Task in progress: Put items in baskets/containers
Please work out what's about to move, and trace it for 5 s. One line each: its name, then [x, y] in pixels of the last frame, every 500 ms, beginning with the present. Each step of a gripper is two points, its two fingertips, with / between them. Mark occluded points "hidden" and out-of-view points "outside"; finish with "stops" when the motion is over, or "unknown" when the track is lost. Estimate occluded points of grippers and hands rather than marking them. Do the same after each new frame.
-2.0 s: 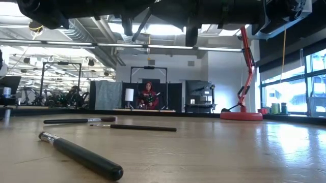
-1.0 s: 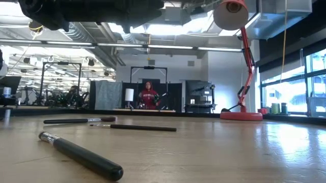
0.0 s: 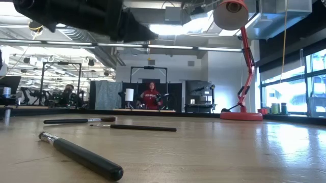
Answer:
flat makeup brush with black handle: hidden hidden [286, 140] [286, 140] [285, 140] [281, 138] [278, 136] [278, 136] [278, 124] [280, 63] hidden
robot's left gripper: [155, 39]/[158, 38] [128, 78]/[121, 78] [138, 71]/[140, 73] [139, 70]/[142, 73] [141, 69]/[144, 72] [141, 68]/[144, 72] [141, 68]/[144, 72] [143, 68]/[145, 71] stops
robot's right gripper: outside outside [249, 50]/[247, 59] [229, 119]/[226, 122] [245, 155]/[242, 155] [226, 141]/[226, 141] [222, 86]/[222, 86] [228, 131]/[225, 130] [222, 139]/[222, 139] [229, 77]/[229, 77] outside

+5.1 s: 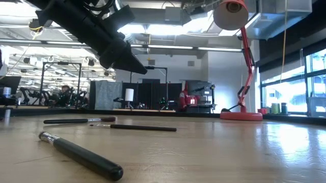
flat makeup brush with black handle: hidden hidden [288, 117] [273, 132] [268, 129] [268, 129] [270, 116] [271, 98] hidden hidden hidden
robot's left gripper: [145, 68]/[147, 72] [145, 68]/[147, 72] [144, 68]/[147, 71] [142, 64]/[144, 68] [139, 70]/[141, 75] [134, 76]/[136, 81] [135, 76]/[136, 81] [133, 78]/[134, 83] stops
robot's right gripper: outside outside outside [250, 49]/[251, 53] [217, 114]/[218, 113] [227, 128]/[227, 126] [230, 137]/[230, 137] [237, 76]/[237, 76] outside outside outside

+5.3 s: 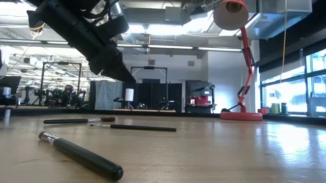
makeup brush with reddish bristles: [79, 120] [79, 120] [79, 120] [79, 120] [88, 107] [108, 75] [128, 42] [137, 23] [142, 24] [161, 47] hidden
robot's left gripper: [133, 79]/[136, 83] [136, 77]/[139, 80] [136, 82]/[137, 84] [105, 104]/[106, 106] [100, 116]/[103, 119] [106, 123]/[106, 123] [152, 34]/[153, 33] outside outside outside [162, 13]/[162, 4]
robot's right gripper: outside outside [199, 30]/[199, 38] [168, 77]/[172, 81] [169, 76]/[172, 80] [170, 75]/[173, 80] [174, 55]/[176, 62] outside/[157, 20] [138, 4]/[140, 15] [151, 29]/[152, 30] outside

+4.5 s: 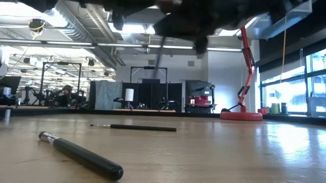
robot's left gripper: outside [162, 13]/[162, 4] [161, 23]/[161, 16] [161, 22]/[160, 17] [158, 34]/[156, 31] [117, 95]/[112, 94] [101, 106]/[94, 108] [102, 106]/[96, 107] [97, 117]/[92, 118] [98, 125]/[92, 127] [103, 132]/[102, 133]
robot's right gripper: [151, 29]/[152, 30] outside outside outside outside [258, 18]/[260, 24] [231, 19]/[232, 26] [232, 17]/[233, 24] stops

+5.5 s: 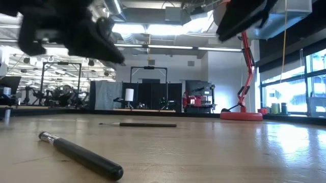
thin black makeup brush: [138, 125] [135, 124] [133, 124] [131, 124] [131, 124] [132, 124] [133, 124] [132, 123] [143, 112] [162, 103] [178, 96]
robot's left gripper: [124, 63]/[124, 63] [111, 110]/[107, 113] [108, 131]/[105, 133] [112, 97]/[111, 97] [95, 121]/[93, 122] [101, 116]/[101, 117] [99, 134]/[98, 136] [97, 125]/[97, 125] [100, 111]/[100, 111] [128, 93]/[128, 93] [131, 88]/[131, 88]
robot's right gripper: [216, 34]/[219, 40] [206, 55]/[208, 62] [210, 55]/[212, 62] [214, 53]/[216, 62] [209, 54]/[211, 61] [208, 56]/[209, 61] [208, 56]/[210, 61] [207, 55]/[209, 61] [153, 36]/[155, 54] [142, 95]/[149, 117] [144, 95]/[144, 98]

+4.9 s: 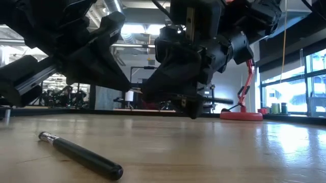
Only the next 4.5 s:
thick black makeup brush: [81, 156] [81, 156] [81, 156] [81, 156] [81, 156] [81, 156] [81, 156] [81, 156] [99, 145] [169, 102]
robot's left gripper: [131, 89]/[130, 89] [138, 77]/[136, 81] [138, 75]/[135, 83] [135, 85]/[132, 93] [134, 88]/[131, 94] [134, 89]/[130, 96] [87, 103]/[62, 106] [58, 128]/[29, 133] [49, 147]/[43, 148] [129, 90]/[129, 90]
robot's right gripper: [143, 91]/[144, 99] [145, 79]/[146, 80] outside outside outside outside outside outside outside outside/[245, 12]

